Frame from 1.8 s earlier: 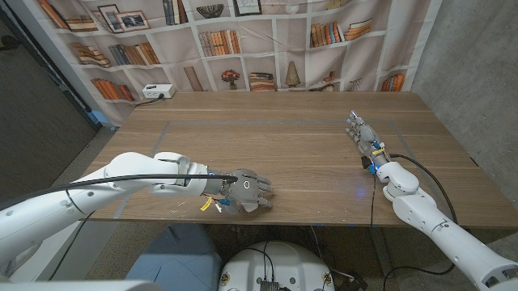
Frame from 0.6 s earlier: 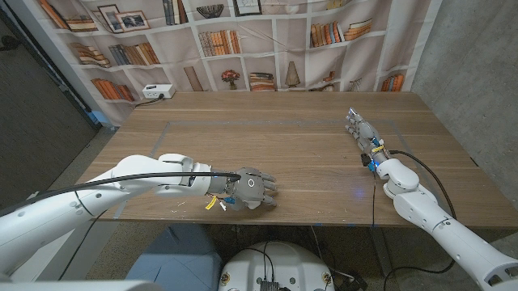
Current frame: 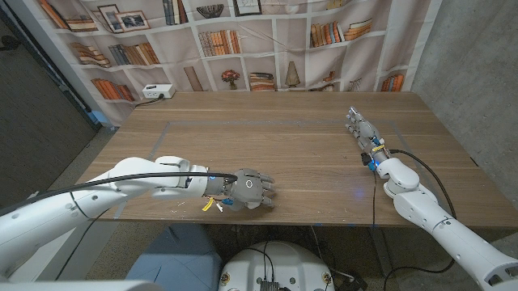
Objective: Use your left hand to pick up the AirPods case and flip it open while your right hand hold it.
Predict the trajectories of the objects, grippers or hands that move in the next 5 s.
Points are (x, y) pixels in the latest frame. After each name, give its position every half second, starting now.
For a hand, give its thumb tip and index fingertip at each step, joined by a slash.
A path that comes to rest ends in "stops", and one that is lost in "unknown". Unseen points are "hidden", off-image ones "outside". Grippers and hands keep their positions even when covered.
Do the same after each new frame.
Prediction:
white AirPods case: hidden hidden hidden (266, 175) (272, 166) (277, 157) (280, 149) (282, 142) (284, 136) (286, 132) (288, 128)
left robot hand: (265, 205)/(274, 204) (264, 200)/(274, 196) (265, 187)/(278, 181) (270, 178)/(288, 171) (274, 170)/(293, 160) (277, 162)/(296, 150) (278, 154)/(298, 140) (280, 148)/(298, 132) (282, 142)/(299, 126) (285, 138)/(301, 121) (287, 134)/(303, 116)
right robot hand: (352, 107)/(350, 112) (351, 106)/(349, 111) (350, 107)/(348, 112) (350, 105)/(348, 110) (350, 104)/(348, 109) (350, 103)/(347, 108) (350, 101)/(346, 107) (346, 100)/(342, 104) (341, 100)/(336, 103) (337, 102)/(328, 105) (332, 104)/(321, 106)

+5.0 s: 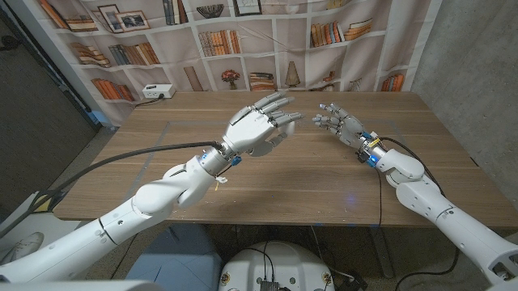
white AirPods case: (288, 128) (290, 125) (291, 124) (291, 124) (290, 123) (289, 123) (288, 123) (288, 122) (288, 120) (287, 116) (284, 114)
left robot hand: (287, 134)/(303, 116) (290, 132)/(305, 112) (292, 131)/(306, 109) (292, 131)/(306, 107) (291, 130)/(304, 107) (290, 130)/(302, 106) (290, 131)/(301, 106) (291, 130)/(299, 104) (291, 128)/(297, 101) (291, 124)/(291, 97) (288, 122)/(285, 94)
right robot hand: (332, 104)/(321, 106) (329, 108)/(315, 109) (327, 110)/(310, 112) (325, 112)/(306, 114) (322, 113)/(301, 116) (320, 114)/(296, 118) (318, 114)/(294, 118) (318, 115)/(295, 119) (320, 116)/(296, 120) stops

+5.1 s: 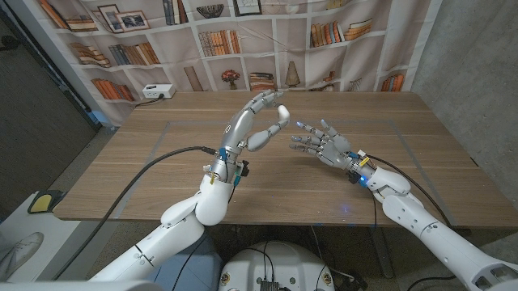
white AirPods case: (283, 114) (279, 112) (277, 112) (275, 112) (273, 111) (272, 109) (271, 106) (271, 104) stops
left robot hand: (287, 122)/(283, 93) (285, 120)/(278, 91) (282, 120)/(274, 91) (281, 118)/(270, 91) (279, 117)/(267, 90) (277, 114)/(265, 88) (275, 110)/(263, 85) (274, 107)/(262, 83) stops
right robot hand: (322, 120)/(297, 123) (323, 120)/(298, 124) (323, 121)/(298, 124) (322, 122)/(297, 125) (321, 122)/(297, 126) (321, 122)/(297, 125) (321, 119)/(297, 121) (321, 115)/(297, 117) (320, 112)/(297, 114) (319, 111)/(295, 113) (315, 111)/(292, 113)

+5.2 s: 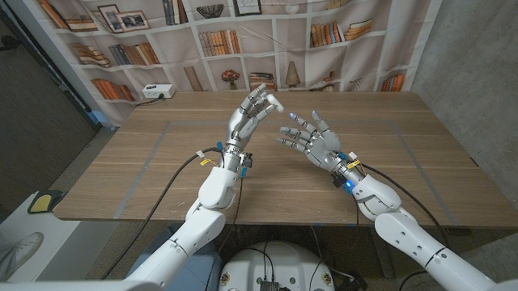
white AirPods case: (275, 103) (276, 103) (276, 103) (278, 104) (280, 107) (282, 109) (284, 110) (285, 111) (286, 112) stops
left robot hand: (275, 106)/(265, 84) (275, 106)/(266, 84) (276, 106)/(267, 83) (277, 107)/(269, 84) (280, 111)/(272, 87) (280, 113)/(273, 89) (281, 115)/(275, 91) (283, 117)/(277, 92) (285, 118)/(279, 93) stops
right robot hand: (313, 112)/(290, 114) (312, 113)/(288, 117) (311, 115)/(287, 120) (310, 115)/(285, 121) (309, 113)/(282, 120) (305, 112)/(280, 118) (302, 112)/(277, 117) (299, 111)/(274, 116) (298, 110)/(273, 115) (296, 110)/(273, 115) (293, 109)/(271, 114)

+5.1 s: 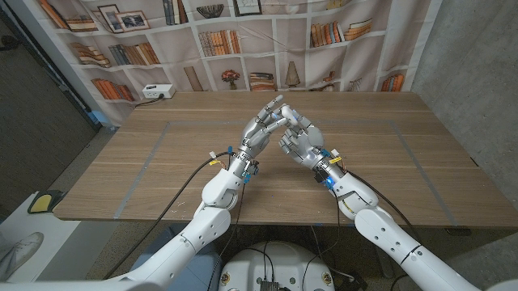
white AirPods case: (289, 115) (290, 118) (292, 119) (294, 120) (296, 121) (296, 122) (296, 122) (296, 123) (295, 126) stops
left robot hand: (287, 120)/(282, 95) (289, 123)/(285, 97) (291, 123)/(287, 99) (292, 124)/(289, 100) (294, 125)/(291, 100) (294, 126)/(292, 101) (295, 126)/(292, 101) (294, 126)/(293, 103) (292, 127)/(293, 102) (290, 128)/(292, 102) (286, 125)/(287, 104)
right robot hand: (292, 109)/(271, 114) (291, 109)/(271, 115) (289, 109)/(272, 115) (291, 109)/(274, 117) (292, 110)/(277, 118) (293, 110)/(277, 118) (293, 111)/(276, 118) (292, 114)/(275, 120) (290, 117)/(273, 123) (287, 120)/(271, 126) (289, 123)/(274, 129)

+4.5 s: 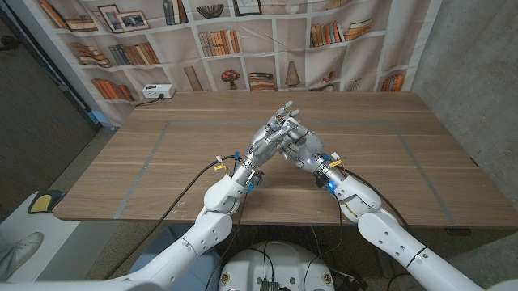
left robot hand: (290, 129)/(292, 102) (286, 125)/(287, 104) (282, 121)/(282, 106) (278, 118)/(277, 108) (272, 118)/(272, 107) (266, 118)/(268, 106) (262, 116)/(266, 105) (259, 116)/(264, 104) (260, 116)/(261, 102) (263, 118)/(261, 101) (266, 119)/(263, 99)
right robot hand: (287, 120)/(271, 125) (289, 123)/(274, 128) (290, 127)/(276, 132) (291, 130)/(279, 135) (291, 134)/(281, 140) (290, 137)/(282, 144) (289, 139)/(282, 145) stops

